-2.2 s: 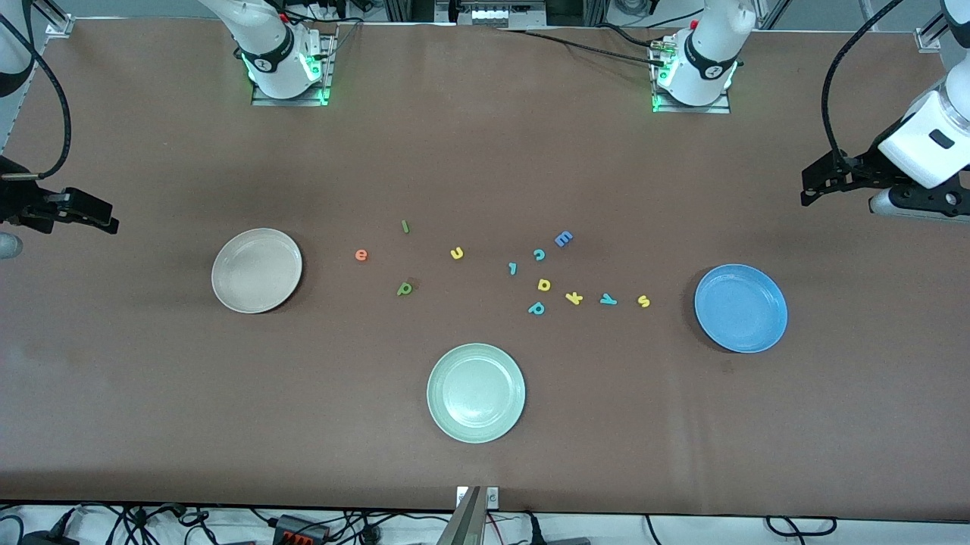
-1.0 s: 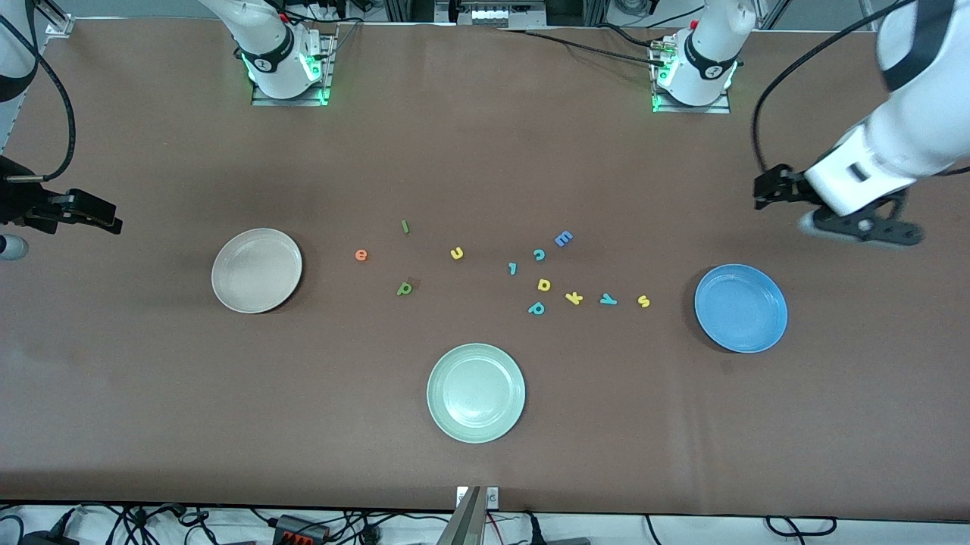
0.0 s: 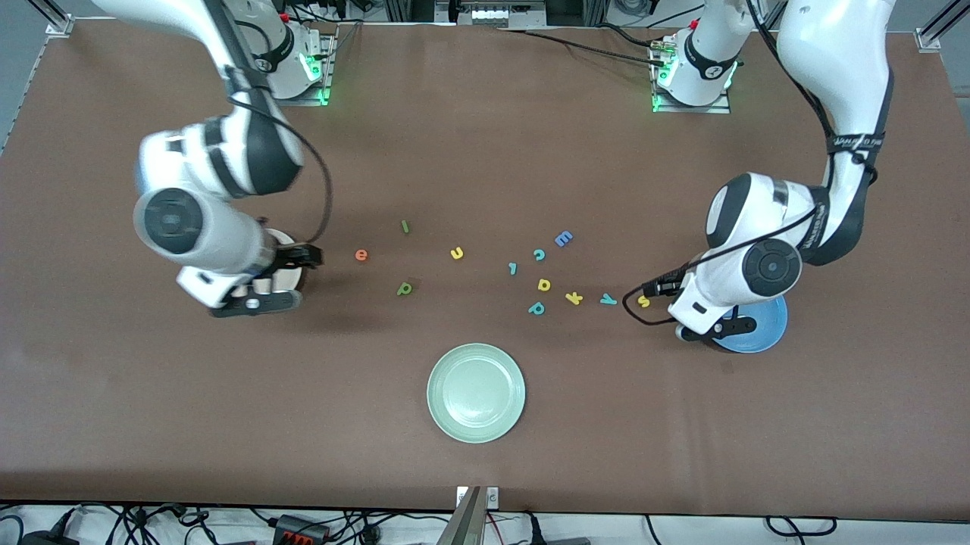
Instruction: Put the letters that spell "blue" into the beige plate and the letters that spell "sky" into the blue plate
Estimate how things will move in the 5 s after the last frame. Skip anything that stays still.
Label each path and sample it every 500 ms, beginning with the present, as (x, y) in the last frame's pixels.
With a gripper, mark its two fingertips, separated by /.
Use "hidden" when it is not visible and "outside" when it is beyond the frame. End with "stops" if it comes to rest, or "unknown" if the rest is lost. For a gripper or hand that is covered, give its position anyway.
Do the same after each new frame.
orange letter e: (361, 254) (361, 254) hidden hidden hidden hidden hidden hidden hidden (267, 276) (267, 276)
yellow letter s: (644, 301) (644, 301) hidden hidden hidden hidden hidden hidden hidden (744, 298) (744, 298)
robot's left gripper: (653, 288)/(696, 282) (636, 308)/(674, 296) (635, 307)/(660, 299) (633, 306)/(653, 300) (637, 303)/(646, 300) (671, 301)/(681, 300) (734, 305)/(748, 305) (693, 304)/(733, 304) (613, 311)/(653, 306) (587, 292)/(624, 295) (593, 295)/(620, 300)
robot's right gripper: (260, 270)/(309, 264) (312, 257)/(354, 256) (338, 257)/(377, 258) (342, 255)/(374, 256) (346, 253)/(372, 254) (349, 253)/(370, 253) (355, 254)/(366, 254) (326, 272)/(338, 273) (255, 272)/(266, 272) (256, 264)/(288, 263) (339, 249)/(378, 238)

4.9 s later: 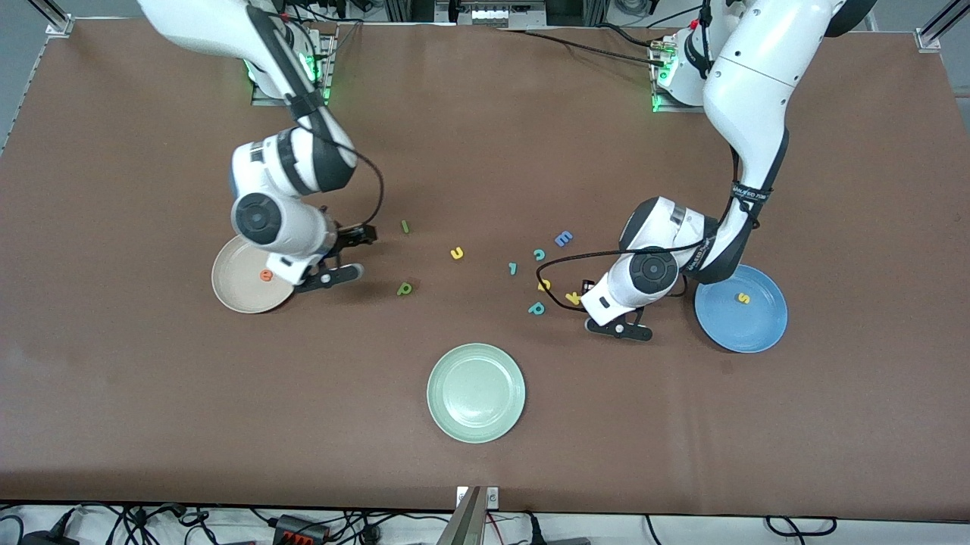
green letter l: (405, 227) (405, 227) hidden hidden hidden hidden hidden hidden hidden hidden (293, 274)
robot's left gripper: (592, 295)/(621, 300) (596, 295)/(619, 300) (600, 298)/(615, 301) (661, 293)/(678, 297) (711, 287)/(727, 291) (681, 286)/(719, 292) (641, 294)/(680, 284) (574, 307)/(603, 281) (569, 303)/(588, 286) (564, 302)/(578, 289) (569, 299)/(576, 293)
robot's right gripper: (327, 252)/(365, 242) (375, 234)/(406, 225) (393, 236)/(413, 231) (399, 231)/(417, 228) (404, 231)/(408, 230) (378, 246)/(382, 245) (276, 273)/(280, 272) (273, 272)/(277, 272) (269, 277)/(294, 276) (307, 299)/(350, 295) (379, 294)/(418, 293)

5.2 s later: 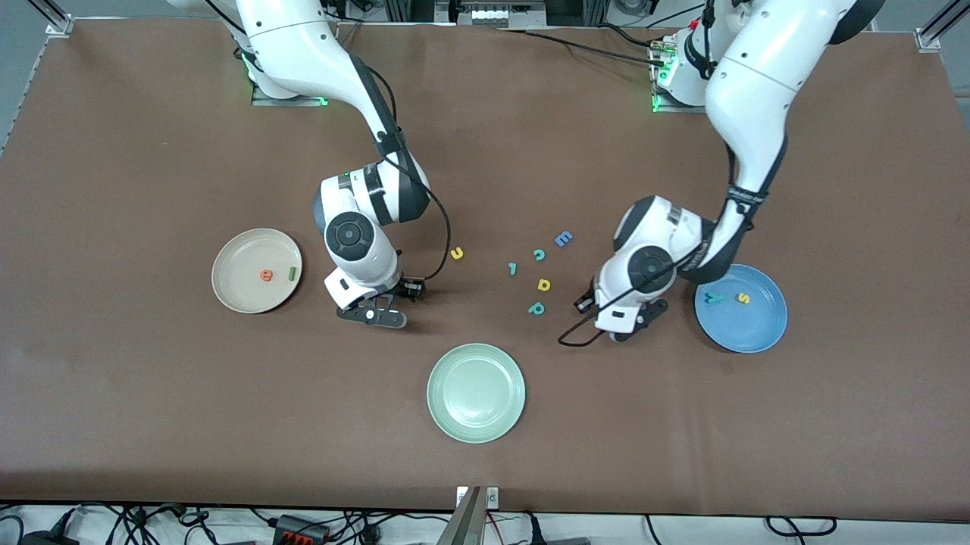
robot's left gripper: (587, 297)/(595, 291) (659, 291)/(669, 287) (713, 292)/(724, 290) (714, 291)/(747, 289) (728, 292)/(774, 292) (750, 256)/(802, 257) (812, 186)/(875, 190) (811, 193)/(874, 201) (811, 184)/(875, 192) (800, 182)/(864, 192) (799, 181)/(863, 192)
robot's right gripper: (381, 294)/(413, 298) (389, 286)/(414, 297) (396, 285)/(417, 296) (399, 286)/(414, 294) (392, 292)/(402, 296) (309, 282)/(321, 284) (251, 262)/(263, 262) (229, 261)/(241, 259) (223, 267)/(258, 263) (323, 275)/(361, 268) (398, 269)/(436, 255)

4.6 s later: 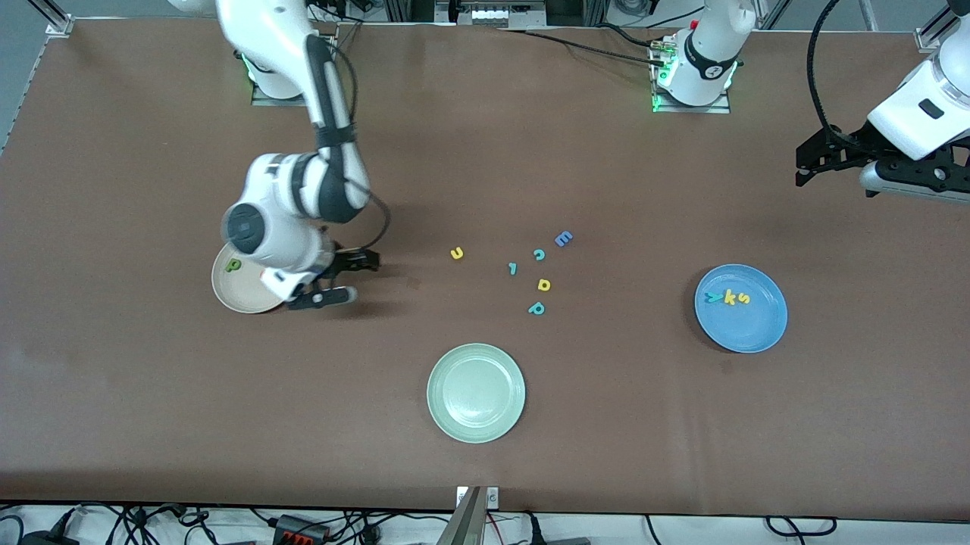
robot's right gripper: (336, 274)/(374, 267) (405, 268)/(442, 254) (430, 265)/(464, 248) (440, 264)/(467, 250) (445, 262)/(464, 251) (449, 260)/(459, 254) (439, 267)/(449, 262) (344, 279)/(355, 276) (286, 258)/(297, 256) (259, 254)/(269, 252) (245, 260)/(277, 254)

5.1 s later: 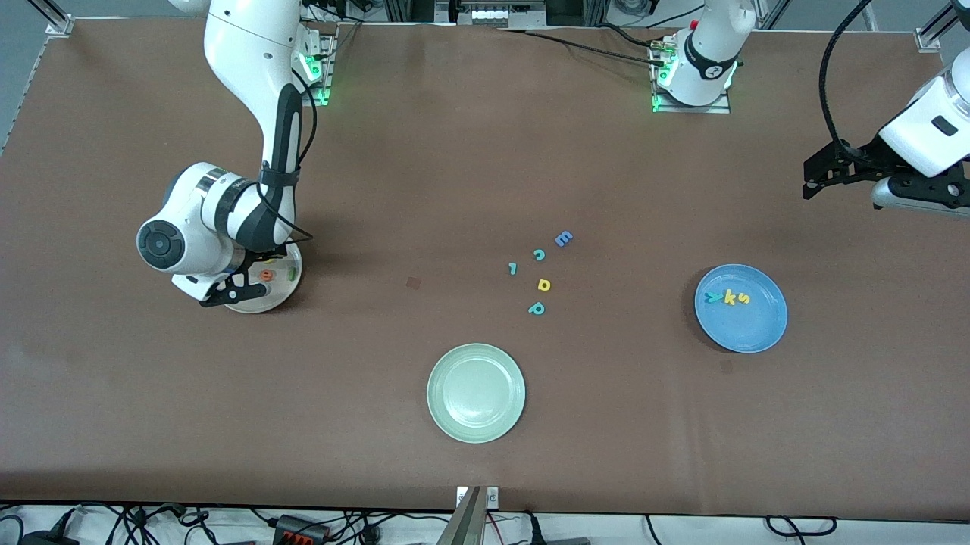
robot's right gripper: (244, 262)/(278, 255) (236, 294)/(279, 283) (252, 302)/(295, 295) (202, 292)/(253, 288) (87, 266)/(144, 269) (36, 232)/(97, 237) (45, 220)/(105, 224) (53, 204)/(111, 207) stops

